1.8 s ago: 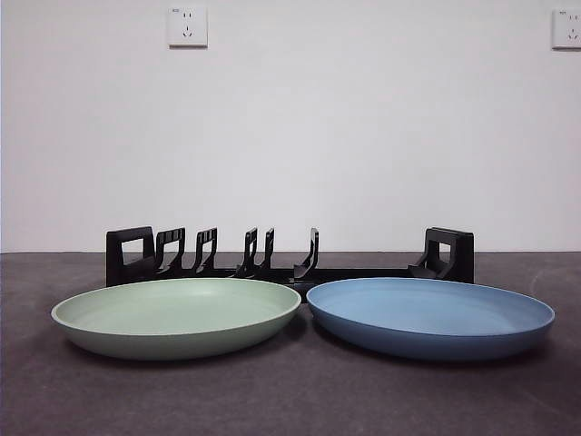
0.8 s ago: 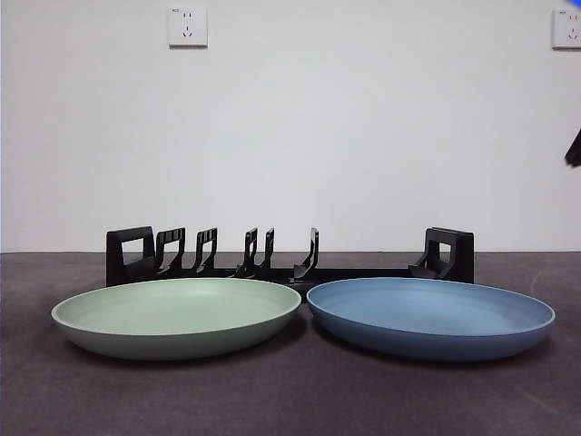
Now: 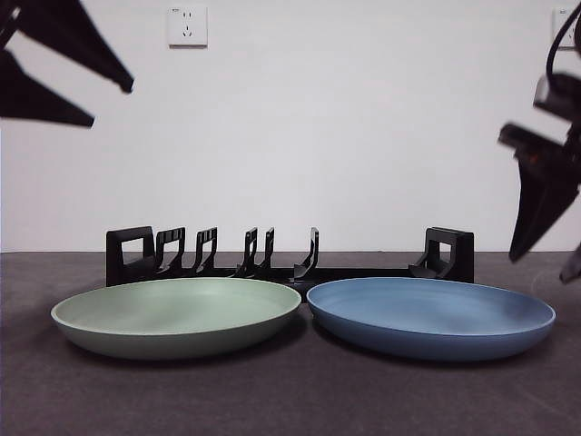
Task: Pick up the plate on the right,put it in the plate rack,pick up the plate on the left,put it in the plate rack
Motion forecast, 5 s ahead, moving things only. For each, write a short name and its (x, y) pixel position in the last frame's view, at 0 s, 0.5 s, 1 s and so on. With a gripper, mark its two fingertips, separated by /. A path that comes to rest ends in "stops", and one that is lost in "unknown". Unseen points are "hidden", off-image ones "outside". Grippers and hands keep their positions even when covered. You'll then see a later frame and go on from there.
blue plate: (429, 318) (430, 299) (415, 265) (354, 192) (342, 185) (320, 185) (270, 139) (244, 79) (201, 94) (199, 164) (191, 200)
left gripper: (130, 87)/(92, 123) (161, 62)/(126, 91) (198, 64)/(171, 85) (251, 153)/(246, 173) (267, 179)/(267, 227) (281, 195)/(281, 215) (291, 126)/(292, 137) (269, 26)/(268, 33) (210, 34)/(209, 40) (211, 108)/(211, 113) (208, 145)/(205, 151)
right gripper: (513, 260)/(563, 280) (519, 270)/(547, 281) (509, 258)/(519, 263) (449, 181)/(460, 187) (441, 172)/(454, 179) (427, 147)/(447, 172) (446, 0)/(451, 39) (486, 0)/(492, 9) stops

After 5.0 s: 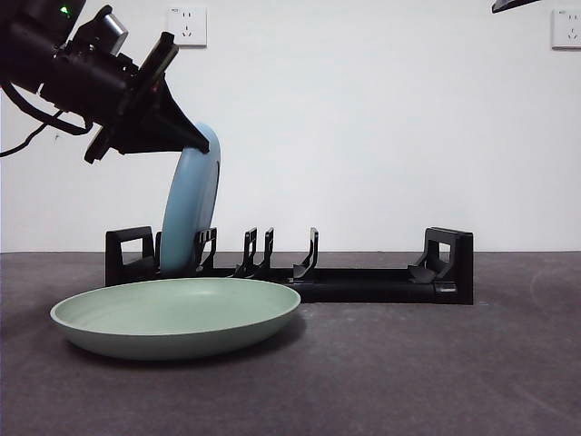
green plate: (176, 318) (176, 318) (176, 318) (176, 318) (176, 318) (180, 312) (221, 295) (280, 265) (302, 189) (310, 165) (326, 132)
left gripper: (208, 144)/(206, 151) (210, 150)/(192, 167) (212, 78)/(181, 108) outside outside outside outside (267, 102)/(253, 114) (305, 142)/(297, 174) (303, 161)/(299, 191) (336, 99)/(333, 115)
right gripper: (487, 0)/(493, 11) (487, 0)/(494, 12) (451, 0)/(465, 43) (355, 140)/(389, 177) (291, 254)/(328, 281) (285, 307)/(302, 321) (331, 295)/(339, 301) (391, 252)/(400, 257) (418, 180)/(429, 187) (428, 146)/(442, 157) outside

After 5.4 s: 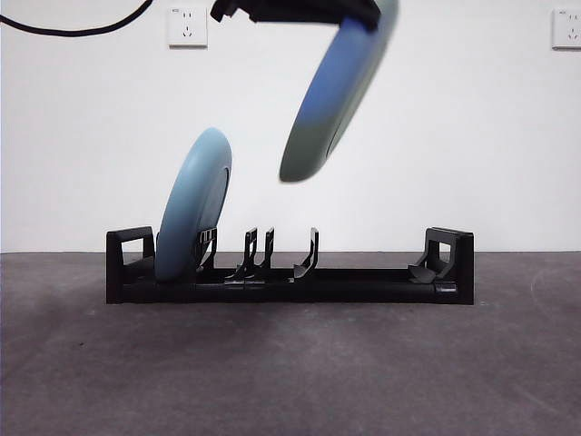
green plate: (340, 82) (319, 98) (312, 139) (308, 170) (302, 199) (304, 209) stops
left gripper: (377, 15)/(374, 25) (339, 28)/(337, 32) (328, 66)/(326, 73) (326, 102)/(325, 108) (323, 136)/(321, 143) (335, 137)/(320, 151) (339, 73)/(310, 92) (318, 0)/(293, 12) outside outside outside

